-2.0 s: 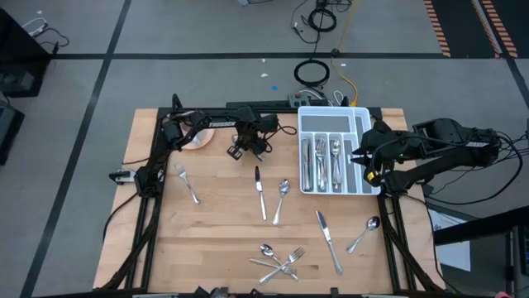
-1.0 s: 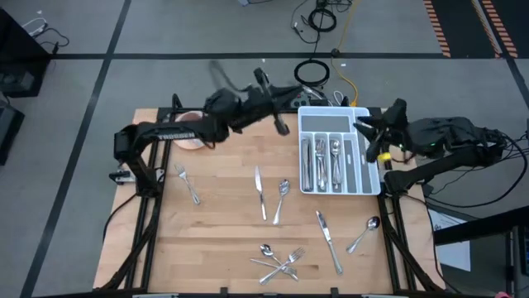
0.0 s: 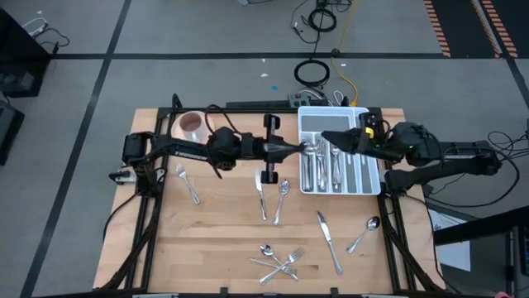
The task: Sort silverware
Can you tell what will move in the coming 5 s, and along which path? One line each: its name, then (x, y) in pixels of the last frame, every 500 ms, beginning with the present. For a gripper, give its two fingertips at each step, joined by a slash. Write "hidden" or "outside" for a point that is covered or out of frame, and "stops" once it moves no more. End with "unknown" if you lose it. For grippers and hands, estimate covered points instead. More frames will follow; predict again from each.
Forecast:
silver spoon: (291, 147) (290, 146) (289, 145) (291, 143) (318, 132) (353, 143) (347, 148) (342, 154) (338, 158) stops
robot's left gripper: (298, 151)/(298, 151) (301, 150)/(301, 150) (301, 148)/(301, 149) (307, 141)/(305, 151) (292, 166)/(291, 173) (270, 170)/(270, 178) (260, 177)/(261, 185) stops
robot's right gripper: (325, 131)/(322, 133) (311, 145)/(310, 146) (311, 148)/(311, 148) (315, 141)/(315, 141) (341, 132)/(341, 132) (377, 137)/(377, 137) (355, 140)/(355, 140) (345, 137)/(345, 137) (338, 141)/(338, 141) (336, 142)/(336, 142) (337, 142)/(338, 137)

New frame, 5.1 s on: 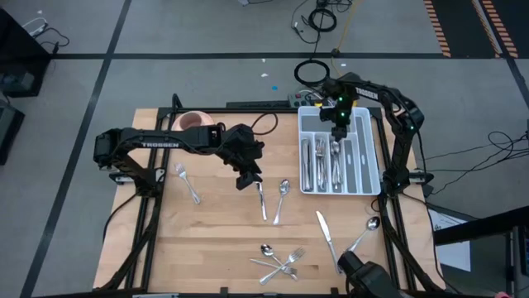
small silver fork: (188, 184) (188, 184) (188, 184) hidden (188, 184) (188, 184) (198, 180) (235, 158) (277, 148) (295, 151) (307, 157)
robot's left gripper: (261, 173)/(261, 181) (255, 155)/(258, 162) (192, 175)/(191, 185) (179, 186)/(188, 189) (182, 183)/(191, 181) (184, 185)/(191, 182) (194, 182)/(194, 182) (235, 154)/(235, 154) (277, 142)/(277, 142) (311, 142)/(311, 142) (319, 144)/(320, 144)
robot's right gripper: (336, 142)/(337, 136) (332, 118)/(333, 108) (354, 128)/(355, 115) (355, 129)/(358, 118) (352, 129)/(354, 118) (352, 130)/(354, 119) (353, 130)/(355, 119) (355, 127)/(360, 117) (363, 131)/(371, 122) (371, 127)/(379, 118) (370, 126)/(379, 117)

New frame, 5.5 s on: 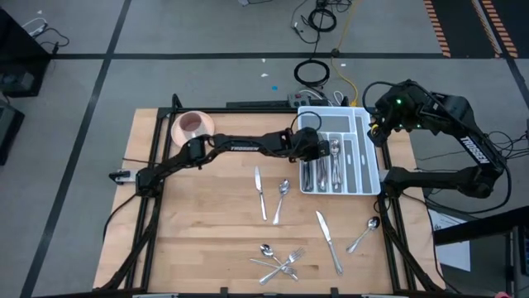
large silver fork: (283, 265) (283, 265) (283, 265) (283, 265) (283, 265) (283, 265) (283, 265) (282, 266) (282, 267) (280, 260) (291, 225)
robot's left gripper: (323, 154)/(323, 154) (320, 157)/(321, 157) (320, 160)/(324, 160) (344, 163)/(347, 163) (280, 156)/(282, 162) (218, 144)/(221, 151) (200, 145)/(201, 152) (196, 143)/(197, 150) stops
robot's right gripper: (370, 125)/(378, 116) (369, 125)/(378, 116) (367, 129)/(375, 120) (368, 134)/(374, 123) (350, 182)/(351, 172) (310, 223)/(307, 212) (302, 251)/(306, 241) (296, 254)/(302, 246) (300, 253)/(301, 252) (297, 251)/(297, 251) (309, 215)/(309, 215)

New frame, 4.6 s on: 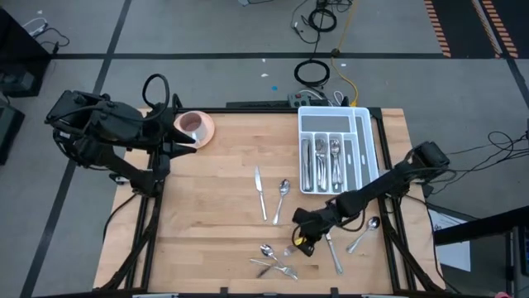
large silver fork: (279, 258) (298, 215) (333, 167) (337, 159) (332, 160) (327, 162) (325, 162) stops
robot's left gripper: (196, 142)/(197, 150) (196, 141)/(197, 150) (196, 139)/(197, 147) (196, 138)/(197, 146) (196, 135)/(198, 143) (195, 130)/(198, 138) (195, 124)/(197, 132) (194, 124)/(197, 132) (195, 125)/(199, 132) (198, 128)/(201, 137) (201, 134)/(203, 142)
robot's right gripper: (295, 246)/(295, 246) (317, 205)/(317, 205) (351, 158)/(351, 158) (349, 141)/(349, 141) (336, 144)/(336, 144) (327, 144)/(327, 144) (325, 143)/(325, 143) (323, 141)/(322, 138) (313, 127)/(313, 120) (341, 188)/(344, 181) (329, 233)/(336, 229)

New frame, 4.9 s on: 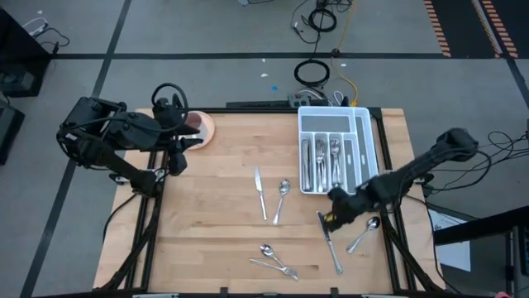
silver table knife: (329, 242) (329, 242) (326, 244) (325, 244) (324, 243) (322, 240) (322, 240) (323, 239) (323, 239) (322, 237) (318, 230)
robot's right gripper: (327, 226)/(334, 222) (326, 255)/(334, 251) (326, 253)/(334, 249) (331, 251)/(333, 250) (330, 247)/(330, 247) (325, 249)/(325, 249) (327, 257)/(332, 252) (330, 258)/(337, 252) (337, 255)/(337, 254) (335, 254)/(335, 254) (329, 255)/(329, 255)

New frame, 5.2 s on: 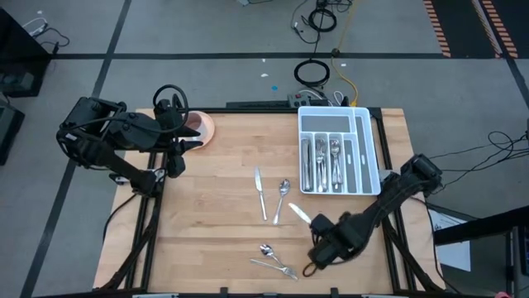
silver table knife: (317, 227) (319, 171) (322, 114) (313, 143) (308, 159) (307, 163) stops
robot's left gripper: (201, 135)/(203, 143) (201, 135)/(203, 143) (200, 132)/(203, 140) (200, 132)/(203, 140) (200, 132)/(203, 140) (200, 132)/(203, 139) (200, 132)/(203, 140) (200, 132)/(203, 140) (200, 129)/(203, 136) (200, 124)/(203, 131) (200, 123)/(203, 131)
robot's right gripper: (329, 243)/(329, 243) (332, 179)/(332, 179) (329, 131)/(329, 131) (315, 150)/(315, 150) (305, 167)/(305, 167) (309, 173)/(311, 172) (305, 171)/(312, 167) (294, 181)/(296, 172) (285, 182)/(287, 173) (284, 187)/(285, 179) (283, 187)/(283, 187)

